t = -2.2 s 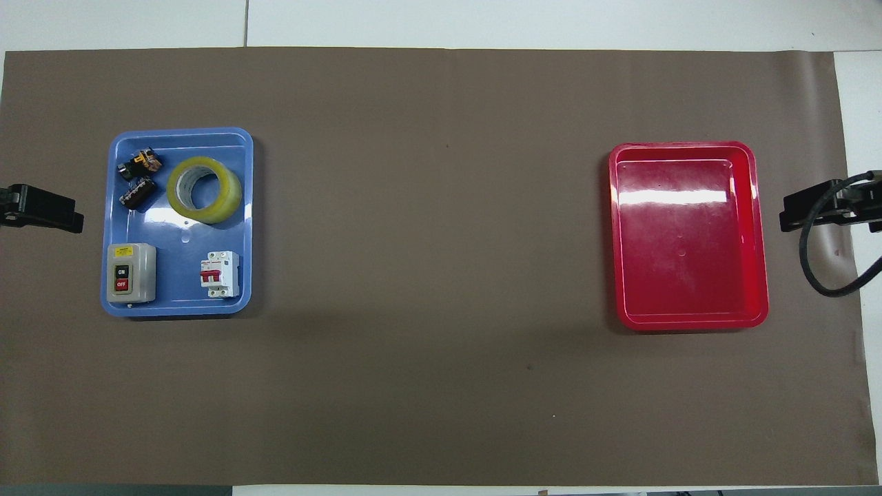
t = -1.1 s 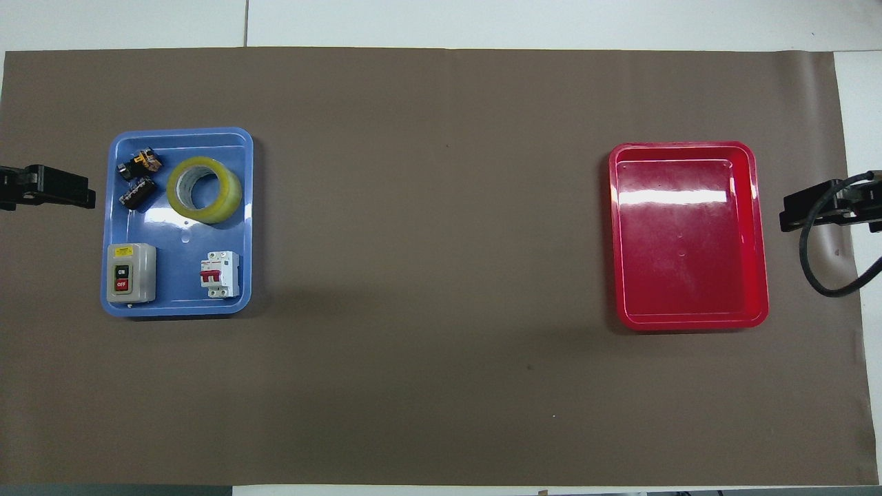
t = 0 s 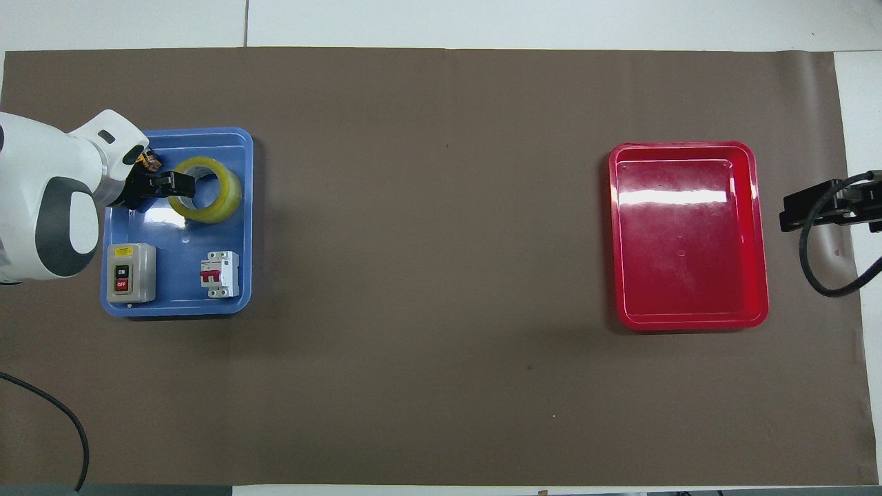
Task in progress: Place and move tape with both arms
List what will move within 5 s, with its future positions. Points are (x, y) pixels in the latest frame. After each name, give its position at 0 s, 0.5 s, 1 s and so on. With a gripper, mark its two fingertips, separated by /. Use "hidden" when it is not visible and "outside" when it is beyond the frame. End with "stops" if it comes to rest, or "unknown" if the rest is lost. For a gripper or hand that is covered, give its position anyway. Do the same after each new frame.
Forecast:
yellow tape roll: (204, 190) (204, 190) (204, 192) (197, 189) (257, 187) (352, 206) (425, 231) (450, 243) stops
robot's left gripper: (185, 187)/(134, 192) (192, 188)/(148, 199) (185, 193)/(164, 198) (175, 190)/(164, 193) (204, 181)/(192, 184) (341, 210)/(330, 214) (407, 228)/(397, 232) (431, 245)/(421, 249) (436, 229)/(401, 242) (378, 199)/(324, 215) (253, 190)/(191, 201)
robot's right gripper: (874, 221)/(789, 221) (874, 221)/(789, 221) (874, 221)/(789, 221) (874, 221)/(789, 221) (874, 221)/(789, 221) (874, 221)/(789, 221) (874, 221)/(789, 221) (874, 221)/(789, 221) (874, 221)/(789, 221) (857, 220)/(773, 224) (684, 200)/(616, 217)

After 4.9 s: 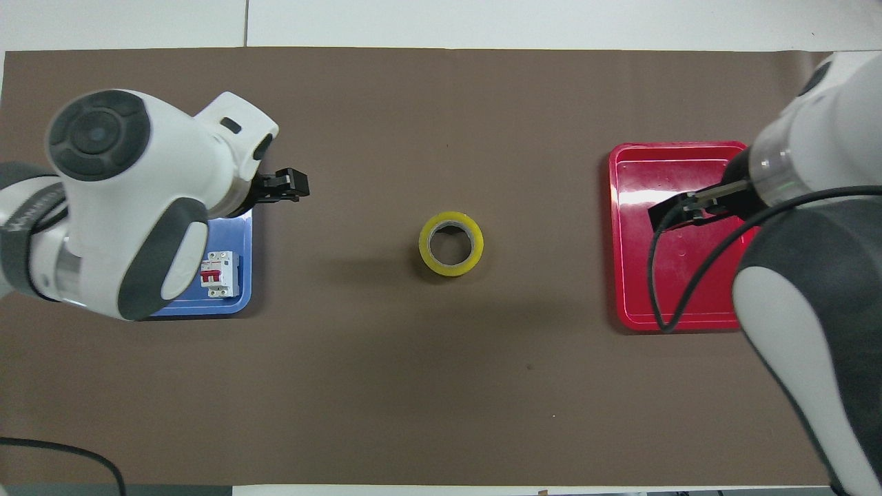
yellow tape roll: (451, 244) (451, 244) (451, 244) (451, 244) (452, 244) (482, 234) (580, 204) (676, 207) (687, 227) (690, 235) (688, 239)
robot's left gripper: (292, 189)/(232, 201) (171, 201)/(104, 207) (103, 202)/(32, 208) (91, 206)/(18, 213) (83, 212)/(8, 219) (93, 216)/(17, 221) (88, 225)/(12, 232) (82, 232)/(5, 238) stops
robot's right gripper: (739, 205)/(665, 222) (556, 214)/(500, 227) (507, 225)/(460, 237) (501, 229)/(456, 241) (486, 236)/(471, 240) (497, 228)/(486, 230) (632, 189)/(619, 192) (701, 194)/(691, 199) (719, 218)/(709, 223) (715, 220)/(705, 226) (722, 218)/(697, 230)

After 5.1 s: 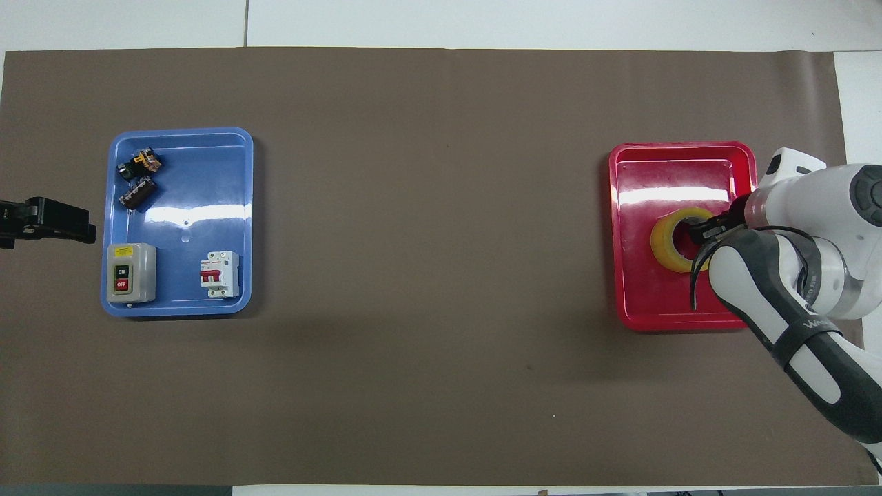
robot's right gripper: (726, 215)/(696, 228) (755, 196)/(698, 200) (792, 206)/(725, 202) (873, 217)/(794, 205) (879, 233)/(797, 218) (881, 241)/(794, 230) (876, 236)/(790, 232) stops

